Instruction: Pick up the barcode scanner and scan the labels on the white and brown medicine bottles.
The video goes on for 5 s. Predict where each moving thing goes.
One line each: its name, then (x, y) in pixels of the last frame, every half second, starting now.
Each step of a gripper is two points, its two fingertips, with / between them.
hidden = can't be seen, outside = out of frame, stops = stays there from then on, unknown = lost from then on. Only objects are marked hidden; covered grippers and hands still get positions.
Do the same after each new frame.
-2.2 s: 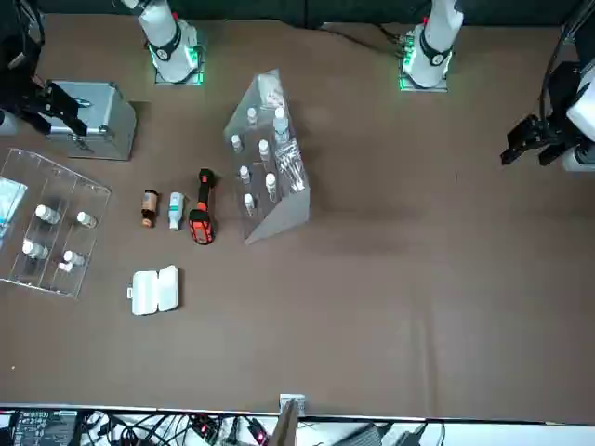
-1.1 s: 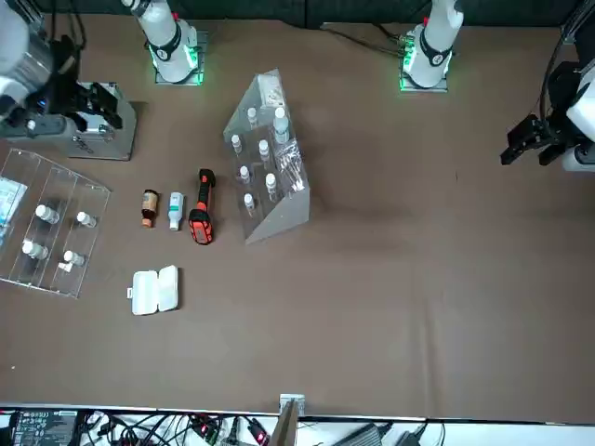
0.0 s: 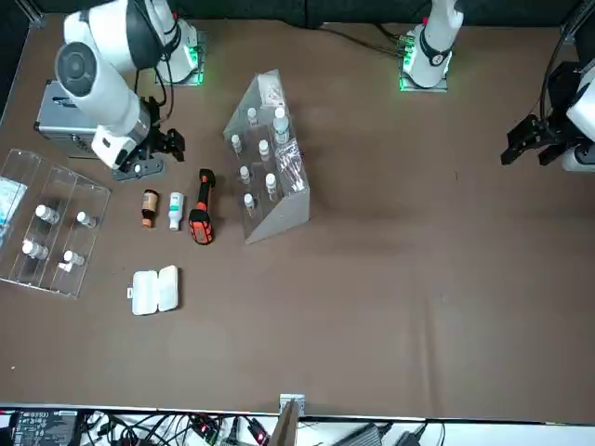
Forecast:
orange and black barcode scanner: (202, 209) (202, 209) (202, 209) (202, 209) (202, 209) (202, 209) (202, 209) (202, 209) (199, 210) (186, 205) (163, 193)
left gripper: (182, 161)/(157, 161) (200, 173)/(177, 173) (213, 186)/(192, 186) (215, 191)/(195, 191) (216, 194)/(196, 194) (217, 196)/(197, 195) (217, 198)/(197, 197) (213, 199)/(199, 198) (207, 198)/(197, 197) (194, 192)/(183, 191) (170, 179)/(159, 178)

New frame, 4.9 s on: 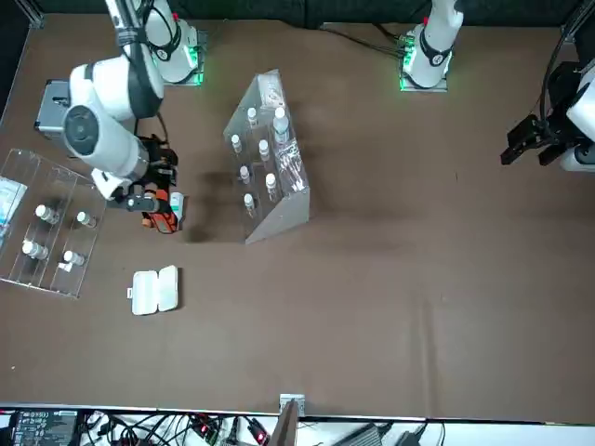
orange and black barcode scanner: (164, 195) (159, 180) (162, 174) (146, 170) (131, 166) (126, 168) (128, 173) (133, 179) (152, 188) (170, 198) (185, 206)
left gripper: (171, 181)/(160, 180) (165, 168)/(153, 168) (167, 162)/(156, 162) (152, 158)/(140, 158) (136, 154)/(124, 155) (131, 156)/(119, 157) (132, 161)/(120, 162) (137, 167)/(125, 168) (156, 175)/(144, 176) (175, 183)/(163, 184) (190, 192)/(179, 192)

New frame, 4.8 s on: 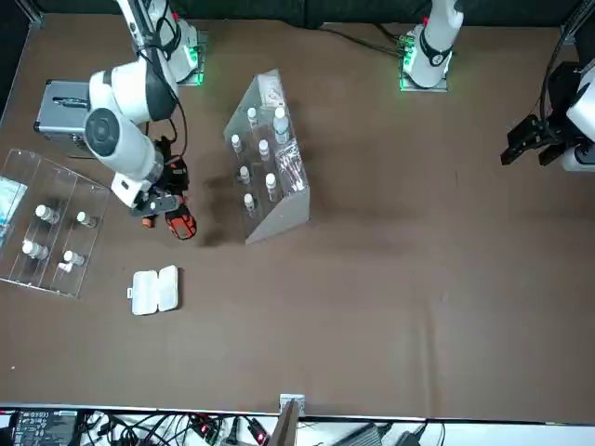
orange and black barcode scanner: (179, 203) (192, 210) (194, 211) (196, 213) (197, 214) stops
left gripper: (184, 188)/(173, 188) (196, 197)/(186, 197) (199, 199)/(189, 199) (201, 200)/(191, 200) (203, 202)/(193, 202) (206, 204)/(193, 204) (209, 206)/(193, 205) (209, 206)/(190, 205) (187, 205)/(163, 205) (150, 200)/(122, 201) (118, 192)/(86, 195)

